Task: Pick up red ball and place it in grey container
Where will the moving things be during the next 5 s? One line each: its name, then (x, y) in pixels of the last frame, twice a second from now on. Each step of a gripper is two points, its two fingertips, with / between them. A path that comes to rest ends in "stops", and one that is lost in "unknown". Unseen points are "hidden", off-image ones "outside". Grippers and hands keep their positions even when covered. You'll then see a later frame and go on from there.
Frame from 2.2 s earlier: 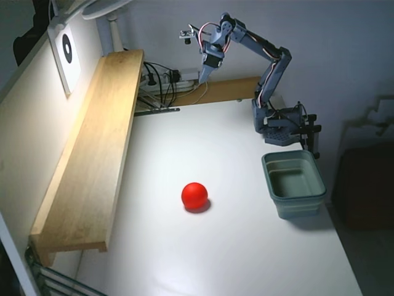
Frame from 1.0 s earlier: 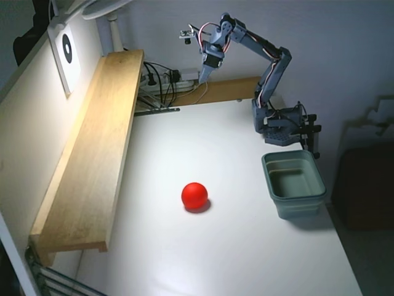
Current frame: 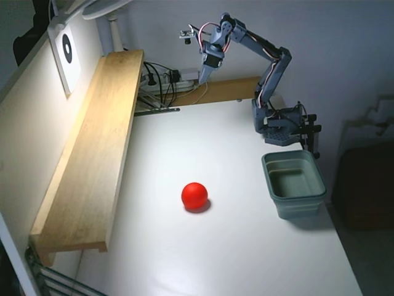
gripper: (200, 84)/(200, 86) (201, 88)/(204, 100) (212, 101)/(228, 111) (209, 112)/(226, 122) (189, 128)/(206, 140) (186, 145)/(202, 157) (190, 151)/(208, 162) (193, 160)/(215, 171) (188, 166)/(210, 178) (189, 172)/(210, 184) (190, 177)/(211, 189)

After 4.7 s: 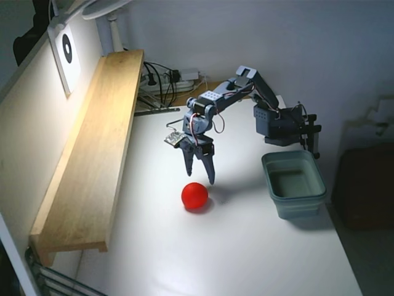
red ball: (195, 195) (195, 195) (195, 195) (195, 195) (195, 195) (195, 195) (195, 195) (194, 195) (193, 195) (191, 193) (189, 186)
gripper: (190, 176)/(211, 188) (187, 178)/(208, 190) (185, 180)/(206, 192) (186, 183)/(207, 195) (183, 184)/(204, 196) (180, 184)/(201, 196) (180, 186)/(201, 198) (181, 191)/(203, 204) (181, 194)/(196, 203) stops

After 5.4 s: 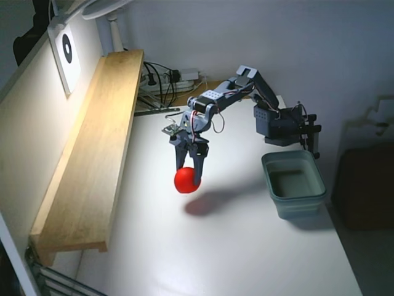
red ball: (187, 180) (186, 169) (185, 168) (188, 163) (191, 157) (193, 150) (203, 148) (257, 156) (276, 157) (280, 154) (289, 152)
gripper: (178, 178)/(192, 186) (177, 168)/(191, 175) (176, 167)/(190, 175) (180, 168)/(194, 176) (185, 161)/(200, 168) (183, 149)/(198, 156) (187, 145)/(203, 152) (245, 160)/(268, 162) (265, 160)/(289, 161) (265, 156)/(289, 156) (278, 156)/(302, 155)

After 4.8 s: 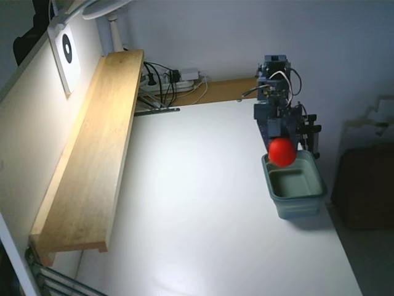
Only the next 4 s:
red ball: (282, 152) (291, 162) (293, 175) (284, 174) stops
gripper: (272, 156)/(296, 156) (277, 156)/(303, 155) (278, 154)/(314, 153) (273, 152)/(307, 151) (239, 143)/(265, 146) (206, 125)/(220, 130) (194, 106)/(197, 109) (195, 91)/(195, 92) (199, 84)/(199, 85)

